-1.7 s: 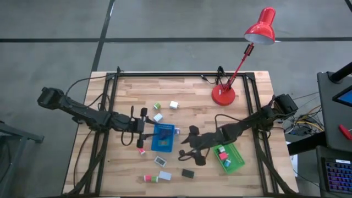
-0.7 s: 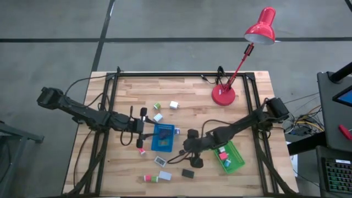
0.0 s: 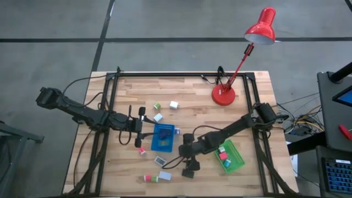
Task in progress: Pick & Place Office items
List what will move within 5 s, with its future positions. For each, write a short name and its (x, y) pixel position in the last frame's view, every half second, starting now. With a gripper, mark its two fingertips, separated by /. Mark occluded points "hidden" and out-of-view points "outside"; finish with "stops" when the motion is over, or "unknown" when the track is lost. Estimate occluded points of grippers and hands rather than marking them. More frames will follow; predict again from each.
robot's right gripper: (183, 161)/(182, 149) (184, 160)/(182, 148) (183, 158)/(182, 147) (183, 156)/(182, 150) (183, 155)/(183, 154) (181, 158)/(180, 156) (174, 160)/(173, 152) (167, 165)/(166, 154) stops

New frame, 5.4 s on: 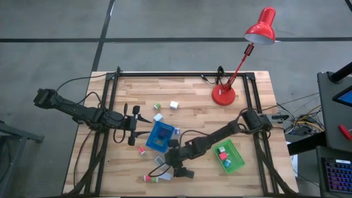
small black stamp: hidden hidden hidden hidden (168, 159) (184, 150) (199, 141) hidden hidden hidden hidden
robot's right gripper: (168, 164)/(167, 160) (169, 165)/(168, 160) (168, 165)/(168, 161) (162, 167)/(161, 162) (169, 158)/(168, 153) (185, 145)/(185, 140) (199, 141)/(200, 137) (207, 143)/(208, 139) (216, 149)/(217, 145) (224, 153)/(226, 149) (229, 156)/(231, 152)

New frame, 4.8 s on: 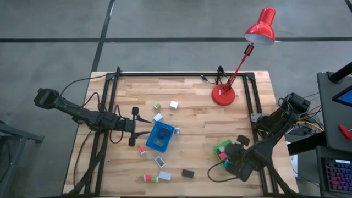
robot's right gripper: (228, 155)/(229, 151) (229, 158)/(230, 154) (229, 160)/(231, 156) (228, 161)/(230, 158) (228, 163)/(230, 157) (227, 163)/(230, 156) (222, 158)/(225, 151) (213, 148)/(216, 140) (209, 141)/(214, 133) (196, 143)/(199, 136) (178, 150)/(177, 141)

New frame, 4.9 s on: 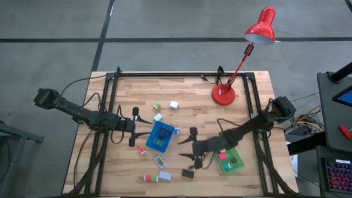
robot's left gripper: (152, 124)/(151, 133) (152, 125)/(151, 134) (153, 121)/(152, 129) (160, 111)/(160, 119) (166, 104)/(166, 113) (168, 101)/(167, 110) (172, 100)/(171, 109) (173, 101)/(171, 109) (173, 101)/(171, 109) (173, 102)/(171, 110) (174, 102)/(173, 107)
robot's right gripper: (179, 154)/(178, 145) (175, 141)/(174, 132) (180, 131)/(179, 122) (187, 128)/(186, 119) (189, 128)/(188, 120) stops

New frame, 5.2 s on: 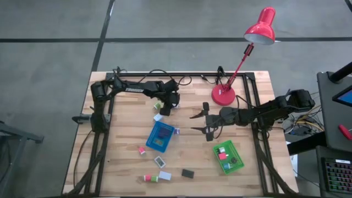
white charger plug: (175, 105) (176, 104) (174, 103) (169, 105) (167, 107) stops
robot's left gripper: (174, 102)/(173, 107) (175, 101)/(174, 106) (174, 100)/(173, 106) (166, 101)/(166, 107) (166, 105)/(165, 111) stops
robot's right gripper: (191, 127)/(190, 119) (191, 127)/(190, 119) (191, 128)/(190, 119) (186, 122)/(186, 114) (170, 119)/(171, 108) (169, 115)/(171, 102) (167, 114)/(168, 101) (167, 114)/(168, 101) (166, 114)/(168, 102) (166, 114)/(166, 105) (165, 114)/(165, 106)

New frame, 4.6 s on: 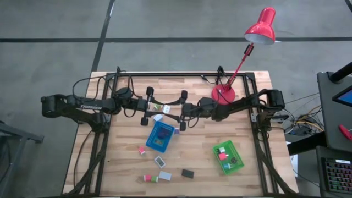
white charger plug: (166, 109) (166, 109) (166, 109) (166, 109) (166, 109) (166, 110) (167, 111) (168, 113) (177, 120) (186, 131) hidden
robot's left gripper: (166, 106)/(164, 112) (166, 106)/(164, 112) (166, 106)/(164, 112) (166, 106)/(164, 112) (166, 106)/(164, 113) (166, 107)/(164, 114) (166, 106)/(163, 120) (161, 106)/(158, 120) stops
robot's right gripper: (165, 114)/(166, 105) (165, 113)/(165, 106) (165, 113)/(165, 107) (165, 114)/(165, 107) (165, 114)/(165, 107) (165, 115)/(165, 108) (165, 115)/(165, 109) (166, 117)/(167, 110) (175, 124)/(175, 118) (185, 136)/(185, 130) (197, 141)/(197, 135)

